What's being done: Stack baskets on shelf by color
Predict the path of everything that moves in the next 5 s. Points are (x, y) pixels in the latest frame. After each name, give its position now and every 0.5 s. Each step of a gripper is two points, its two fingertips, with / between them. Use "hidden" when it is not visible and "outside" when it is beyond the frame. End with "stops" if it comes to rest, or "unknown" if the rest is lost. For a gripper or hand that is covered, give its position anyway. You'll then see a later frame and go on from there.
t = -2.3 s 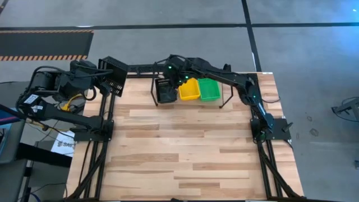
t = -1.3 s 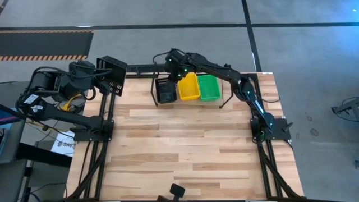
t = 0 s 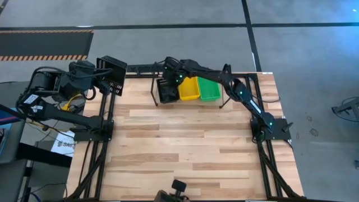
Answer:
black plastic basket: (112, 75) (112, 75) (112, 76) (114, 76) (129, 82) (155, 82) (181, 81) (178, 74) (170, 76) (171, 77) (171, 79)
robot's left gripper: (106, 72)/(106, 72) (107, 72)/(107, 72) (107, 72)/(107, 72) (108, 72)/(108, 72) (120, 76)/(120, 76) (151, 78)/(151, 78) (176, 82)/(176, 82) (173, 78)/(173, 78) (162, 82)/(162, 82) stops
robot's right gripper: (171, 85)/(171, 85) (169, 79)/(169, 79) (173, 76)/(173, 76) (167, 70)/(167, 70) (184, 50)/(184, 50) (250, 49)/(250, 49) (287, 48)/(287, 48) stops

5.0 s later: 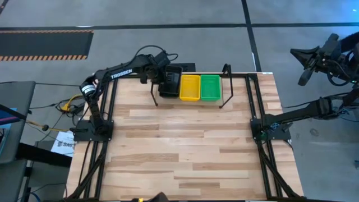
black plastic basket: (171, 79) (171, 80) (171, 81) (171, 81) (171, 82) (171, 83) (172, 85) stops
robot's left gripper: (163, 83)/(163, 83) (162, 82)/(162, 82) (164, 85)/(164, 85) (164, 86)/(164, 86) (163, 86)/(163, 86) (164, 87)/(165, 87) (165, 88)/(168, 88) (157, 88)/(161, 88) (164, 88)/(164, 88) (164, 75)/(164, 75) (137, 76)/(137, 76)
robot's right gripper: (287, 51)/(287, 51) (287, 51)/(287, 51) (287, 51)/(287, 51) (287, 51)/(287, 51) (287, 51)/(288, 51) (288, 51)/(288, 51) (287, 52)/(287, 52) (290, 53)/(290, 52) (274, 64)/(274, 64) (230, 90)/(230, 90) (233, 84)/(233, 84)

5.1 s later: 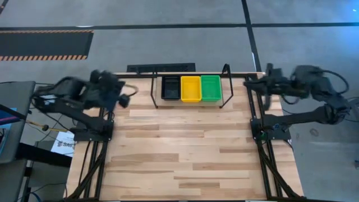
robot's left gripper: (127, 81)/(127, 81) (132, 103)/(132, 103) (135, 109)/(135, 109) (135, 111)/(135, 111) (138, 120)/(138, 120) (137, 113)/(137, 113) (137, 112)/(137, 112) (137, 112)/(137, 112) (137, 112)/(137, 112) (137, 112)/(137, 112) (138, 115)/(138, 115)
robot's right gripper: (241, 84)/(241, 84) (266, 83)/(266, 82) (253, 102)/(253, 101) (247, 110)/(247, 109) (237, 118)/(237, 117) (245, 123)/(244, 121) (231, 129)/(230, 128) (227, 124)/(227, 122) stops

